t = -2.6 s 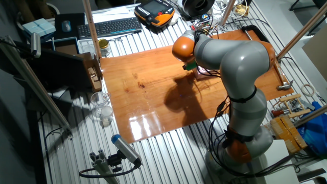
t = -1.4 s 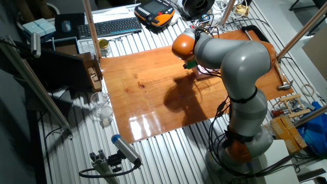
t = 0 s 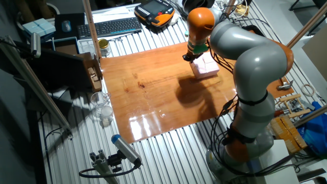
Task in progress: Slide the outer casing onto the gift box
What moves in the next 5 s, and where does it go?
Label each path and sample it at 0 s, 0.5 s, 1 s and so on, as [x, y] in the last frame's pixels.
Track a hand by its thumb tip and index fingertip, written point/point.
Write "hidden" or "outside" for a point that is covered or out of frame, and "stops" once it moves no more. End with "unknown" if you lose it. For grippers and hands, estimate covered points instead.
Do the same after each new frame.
human hand: outside [124, 1]/[125, 4] [119, 1]/[119, 3] [118, 7]/[120, 12] [128, 13]/[128, 19] [131, 14]/[131, 21] stops

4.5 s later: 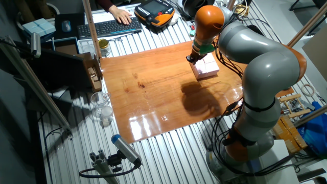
human hand: [132, 15]/[131, 22] [132, 15]/[131, 22] [131, 15]/[131, 22] [131, 15]/[131, 22] [131, 15]/[131, 21] [131, 15]/[131, 21] [131, 15]/[131, 22] [128, 16]/[128, 22] [129, 16]/[129, 22] [130, 16]/[130, 22] [123, 17]/[121, 24]

